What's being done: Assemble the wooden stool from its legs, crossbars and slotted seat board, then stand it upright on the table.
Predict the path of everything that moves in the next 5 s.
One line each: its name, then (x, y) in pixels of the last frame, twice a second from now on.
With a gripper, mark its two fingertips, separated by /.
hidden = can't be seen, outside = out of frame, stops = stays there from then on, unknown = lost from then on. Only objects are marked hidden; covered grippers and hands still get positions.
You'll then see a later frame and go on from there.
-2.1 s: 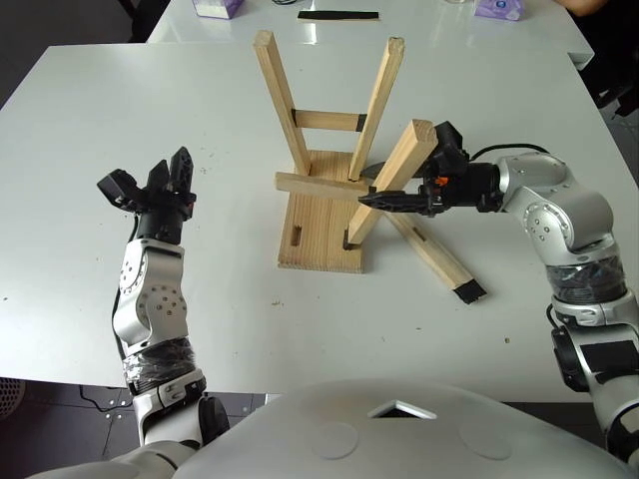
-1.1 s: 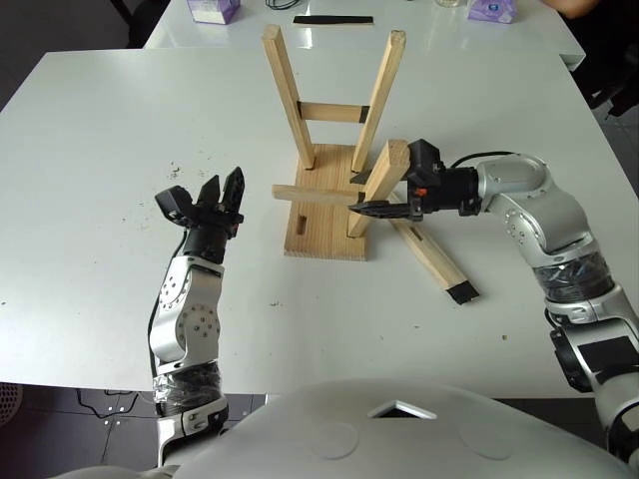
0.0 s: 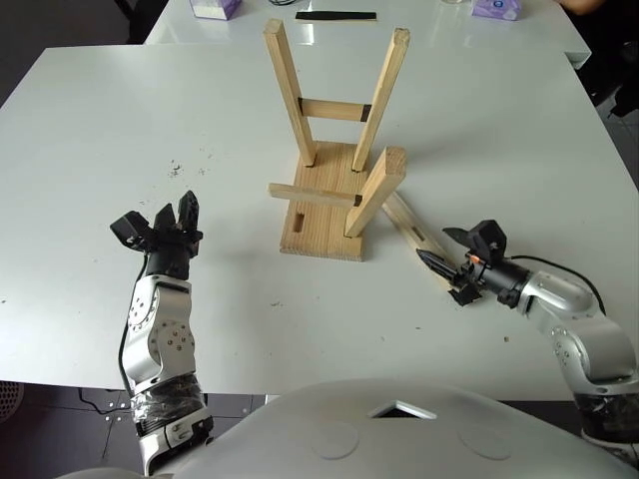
wooden leg with attached crossbar: (370, 194) (368, 194) (368, 194) (372, 194) (372, 194) (372, 194) (372, 194) (372, 194) (372, 194) (371, 194) (392, 189)
wooden leg with black-taped tip: (424, 246) (425, 237) (429, 188) (481, 55) (447, 45) (387, 70) (364, 82) (353, 85) (277, 84) (155, 84) (180, 116)
left gripper: (190, 191)/(170, 203) (200, 190)/(181, 203) (171, 177)/(150, 192) (141, 35)/(124, 38) (243, 7)/(211, 0) (378, 16)/(324, 0) (388, 41)/(367, 16) (389, 63)/(374, 33) (315, 74)/(298, 47) (192, 85)/(170, 63) (214, 120)/(194, 98)
right gripper: (416, 250)/(442, 230) (415, 256)/(440, 241) (419, 214)/(445, 205) (462, 41)/(487, 39) (444, 69)/(451, 54) (408, 156)/(393, 121) (396, 172)/(386, 131) (394, 174)/(387, 132) (408, 132)/(406, 93) (432, 62)/(438, 27) (429, 44)/(439, 11)

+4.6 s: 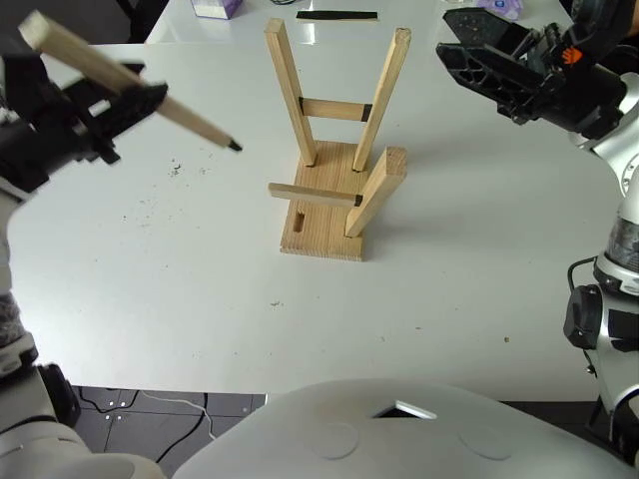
wooden stool frame with slotted seat: (330, 162) (343, 162) (352, 163) (352, 163) (347, 160) (346, 158) (347, 155) (347, 154) (344, 154) (338, 154) (332, 154)
wooden leg with attached crossbar: (370, 194) (398, 188) (419, 184) (419, 184) (410, 182) (406, 180) (409, 173) (411, 168) (408, 168) (401, 170) (394, 171)
wooden leg with black-taped tip: (131, 84) (192, 124) (248, 163) (278, 194) (273, 185) (279, 186) (290, 183) (300, 179) (300, 177) (293, 179) (286, 181)
left gripper: (168, 87)/(145, 66) (225, 128)/(206, 106) (278, 169)/(261, 145) (303, 199)/(290, 176) (297, 194)/(290, 168) (303, 200)/(298, 171) (315, 198)/(309, 170) (325, 194)/(318, 166) (324, 194)/(318, 165) (316, 197)/(311, 169) (309, 201)/(303, 172)
right gripper: (436, 48)/(444, 14) (427, 43)/(438, 10) (422, 39)/(435, 6) (433, 34)/(445, 1) (433, 59)/(448, 27) (413, 65)/(429, 21) (355, 72)/(375, 36) (321, 84)/(337, 67) (339, 106)/(344, 102) (363, 130)/(367, 126) (387, 155)/(390, 151)

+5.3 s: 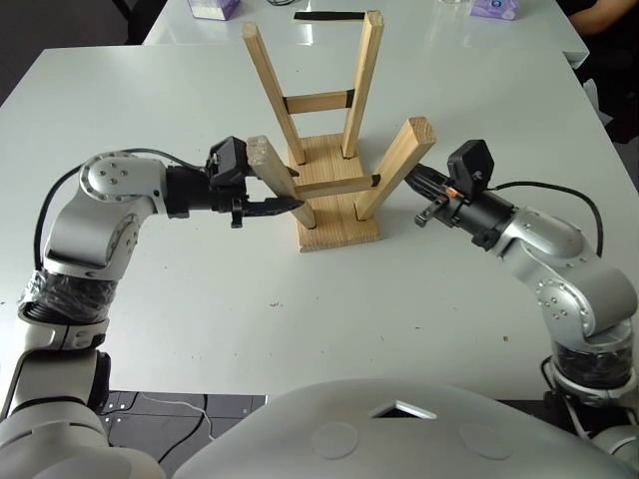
wooden stool frame with slotted seat: (329, 155) (330, 156) (331, 156) (326, 158) (329, 161) (329, 161) (330, 161) (333, 160) (333, 161) (328, 173) (333, 199)
wooden leg with attached crossbar: (389, 172) (390, 172) (390, 174) (381, 183) (385, 185) (386, 185) (387, 185) (390, 185) (388, 188) (370, 214) (346, 260)
wooden leg with black-taped tip: (282, 183) (283, 182) (282, 183) (270, 187) (274, 189) (274, 189) (274, 189) (278, 189) (276, 189) (256, 195) (242, 203)
left gripper: (305, 203)/(299, 175) (276, 192)/(258, 167) (255, 173)/(235, 165) (250, 173)/(244, 172) (215, 126)/(209, 128) (256, 31)/(248, 32) (244, 7)/(236, 8) (251, 76)/(245, 77) (224, 232)/(221, 230) (281, 231)/(278, 228) (246, 224)/(243, 221)
right gripper: (401, 170)/(404, 166) (416, 164)/(419, 160) (406, 161)/(409, 157) (401, 166)/(405, 162) (423, 115)/(428, 110) (392, 44)/(397, 39) (421, 0)/(428, 0) (409, 35)/(416, 34) (407, 178)/(409, 174) (362, 213)/(362, 209) (358, 250)/(358, 246)

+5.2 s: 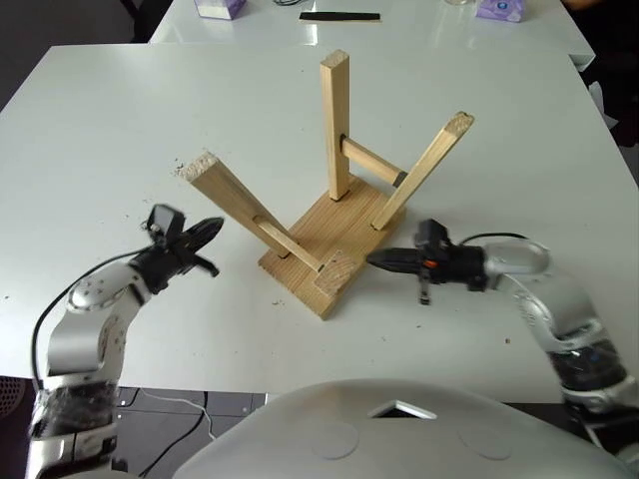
wooden stool frame with slotted seat: (332, 207) (333, 207) (355, 201) (369, 198) (359, 204) (359, 206) (358, 207) (358, 226) (360, 210) stops
wooden leg with attached crossbar: (335, 274) (336, 274) (309, 211) (288, 158) (293, 152) (293, 153) (293, 154) (292, 170) (305, 169) (309, 185) (310, 197)
wooden leg with black-taped tip: (237, 205) (238, 205) (278, 222) (305, 236) (280, 234) (279, 235) (278, 236) (268, 252) (278, 179) (290, 159) (295, 161)
left gripper: (224, 221)/(221, 218) (281, 319)/(278, 316) (293, 298)/(290, 295) (299, 279)/(296, 276) (282, 272)/(280, 269) (282, 269)/(280, 266) (282, 267)/(280, 264) (276, 286)/(274, 283) (264, 271)/(262, 268) (258, 254)/(256, 250) (239, 245)/(237, 241)
right gripper: (366, 260)/(366, 256) (432, 197)/(433, 194) (432, 212)/(433, 208) (432, 231)/(433, 227) (430, 259)/(431, 255) (430, 262)/(431, 258) (430, 266)/(431, 262) (435, 291)/(436, 287) (448, 285)/(449, 280) (453, 265)/(454, 260) (461, 251)/(462, 246)

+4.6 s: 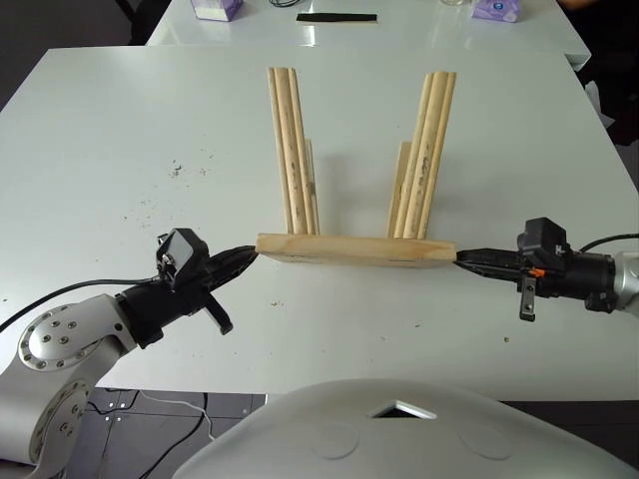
wooden stool frame with slotted seat: (356, 204) (357, 207) (357, 209) (357, 209) (357, 209) (356, 206) (365, 189) (345, 119) (323, 50) (346, 91) (343, 95)
wooden leg with attached crossbar: (309, 190) (310, 199) (310, 203) (310, 203) (310, 203) (309, 201) (310, 189) (277, 146) (258, 108) (283, 148) (283, 151)
wooden leg with black-taped tip: (293, 159) (295, 162) (297, 163) (297, 163) (297, 163) (293, 159) (299, 136) (282, 76) (266, 45) (292, 85) (293, 91)
left gripper: (258, 250)/(256, 246) (234, 243)/(232, 240) (248, 263)/(244, 252) (268, 271)/(259, 244) (286, 273)/(276, 242) (296, 267)/(286, 242) (296, 255)/(286, 236) (243, 144)/(242, 149) (193, 42)/(207, 65) (235, 62)/(243, 89) (231, 77)/(241, 101)
right gripper: (454, 260)/(455, 255) (463, 248)/(464, 244) (444, 260)/(451, 245) (434, 275)/(443, 241) (419, 277)/(430, 242) (410, 268)/(421, 243) (426, 256)/(439, 234) (411, 185)/(425, 187) (432, 13)/(424, 52) (446, 63)/(436, 95) (436, 72)/(427, 104)

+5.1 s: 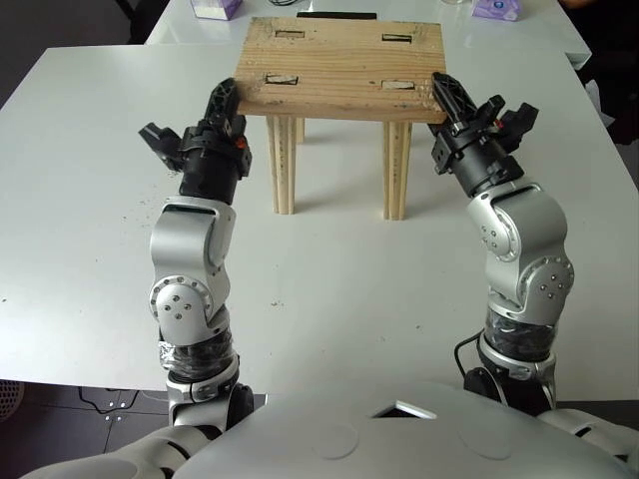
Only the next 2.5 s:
wooden stool frame with slotted seat: (342, 96) (356, 97) stops
wooden leg with attached crossbar: (283, 152) (296, 155) stops
left gripper: (231, 79)/(241, 103) (160, 81)/(165, 104) (208, 133)/(187, 143) (256, 154)/(228, 158) (253, 132)/(226, 138) (256, 117)/(228, 121)
right gripper: (434, 73)/(425, 106) (518, 48)/(513, 79) (470, 108)/(495, 119) (432, 126)/(467, 129) (431, 111)/(465, 111) (430, 105)/(463, 105)

